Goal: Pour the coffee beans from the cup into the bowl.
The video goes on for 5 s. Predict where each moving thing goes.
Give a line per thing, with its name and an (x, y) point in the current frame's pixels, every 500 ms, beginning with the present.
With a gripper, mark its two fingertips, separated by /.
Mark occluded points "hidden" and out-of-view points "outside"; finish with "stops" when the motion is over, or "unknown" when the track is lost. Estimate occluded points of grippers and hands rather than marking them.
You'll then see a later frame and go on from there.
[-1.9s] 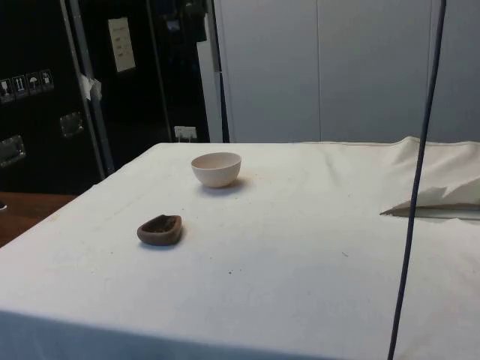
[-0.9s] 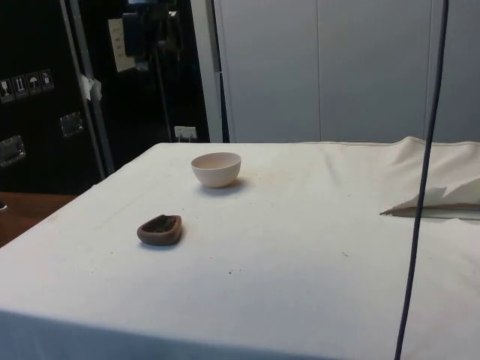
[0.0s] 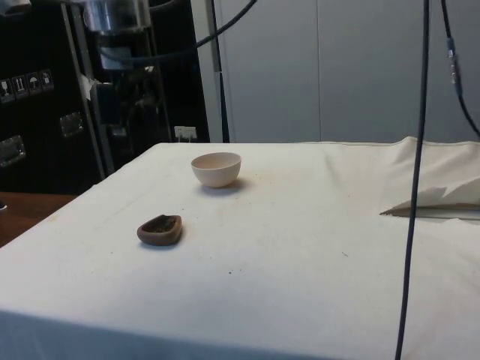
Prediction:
robot gripper: (126, 153)/(151, 133) (125, 175)/(150, 152) (127, 191)/(151, 166) (130, 198)/(154, 173) (135, 211)/(158, 185) (134, 226)/(157, 199) (135, 237)/(158, 210) (135, 245)/(159, 220) (134, 247)/(158, 222) (134, 249)/(158, 224) (133, 251)/(157, 226)

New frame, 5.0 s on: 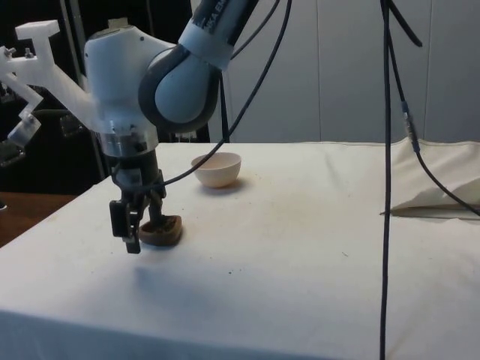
small brown wooden cup: (160, 230) (160, 230) (160, 230) (160, 230) (158, 230) (157, 229) (153, 219) (147, 203) (145, 185) (142, 168) (147, 152)
robot gripper: (133, 251)/(157, 226) (135, 251)/(158, 226) (137, 251)/(159, 226) (139, 250)/(161, 227) (146, 245)/(155, 233) (149, 242)/(153, 235) (144, 232)/(149, 224) (139, 216)/(143, 209) (136, 197)/(140, 191) (133, 180)/(137, 173) (138, 164)/(143, 157)

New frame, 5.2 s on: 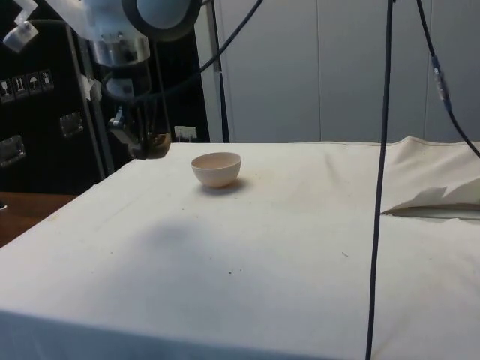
small brown wooden cup: (149, 146) (158, 136) (166, 130) (173, 127) (182, 126) (190, 125) (194, 124) (197, 124) (199, 124) (200, 125) (202, 128)
robot gripper: (140, 157)/(145, 151) (148, 147)/(153, 141) (155, 140)/(161, 134) (162, 136)/(167, 130) (170, 133)/(176, 128) (178, 130)/(184, 125) (183, 127)/(188, 123) (185, 126)/(191, 122) (188, 124)/(193, 122) (189, 124)/(194, 121) (191, 126)/(196, 124)

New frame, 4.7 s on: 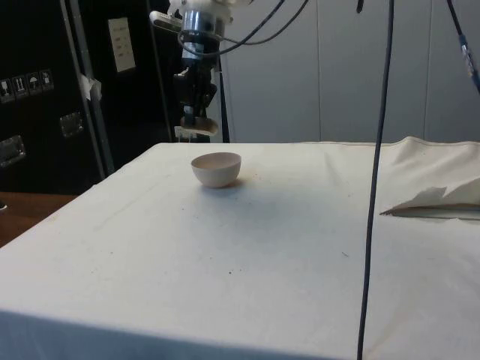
small brown wooden cup: (200, 125) (203, 130) (205, 134) (207, 137) (206, 134) (208, 134) (211, 133) (210, 132) (209, 130) stops
robot gripper: (189, 124)/(194, 121) (192, 128)/(198, 126) (196, 131)/(201, 130) (198, 132)/(203, 131) (198, 128)/(203, 128) (201, 126)/(206, 127) (203, 121)/(209, 124) (202, 119)/(207, 121) (201, 116)/(206, 120) (201, 114)/(206, 118) (202, 111)/(207, 115)

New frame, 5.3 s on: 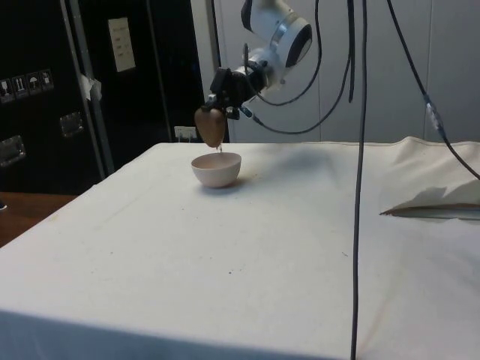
small brown wooden cup: (211, 126) (211, 122) (210, 119) (211, 118) (210, 107) (210, 101) (209, 95) (207, 90) (204, 87) (203, 87) (202, 92)
robot gripper: (203, 109)/(208, 113) (204, 102)/(209, 107) (204, 97)/(209, 103) (205, 97)/(209, 102) (203, 85)/(208, 90) (203, 79)/(207, 84) (202, 73)/(207, 79) (200, 68)/(205, 73) (198, 65)/(203, 71) (197, 64)/(202, 70) (197, 69)/(202, 74)

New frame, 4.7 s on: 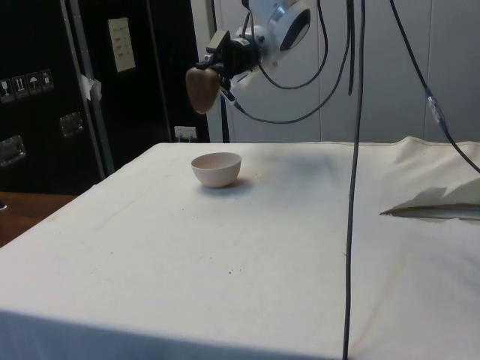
small brown wooden cup: (203, 89) (202, 93) (201, 97) (204, 100) (205, 107) (208, 116) (211, 125) (213, 133) (214, 140) (217, 148) (220, 156)
robot gripper: (197, 66)/(202, 71) (197, 71)/(202, 76) (198, 76)/(203, 81) (203, 80)/(206, 84) (206, 88)/(209, 93) (209, 101)/(212, 103) (212, 112)/(214, 113) (215, 122)/(216, 122) (215, 130)/(217, 130) (218, 138)/(219, 137) (221, 147)/(222, 145)

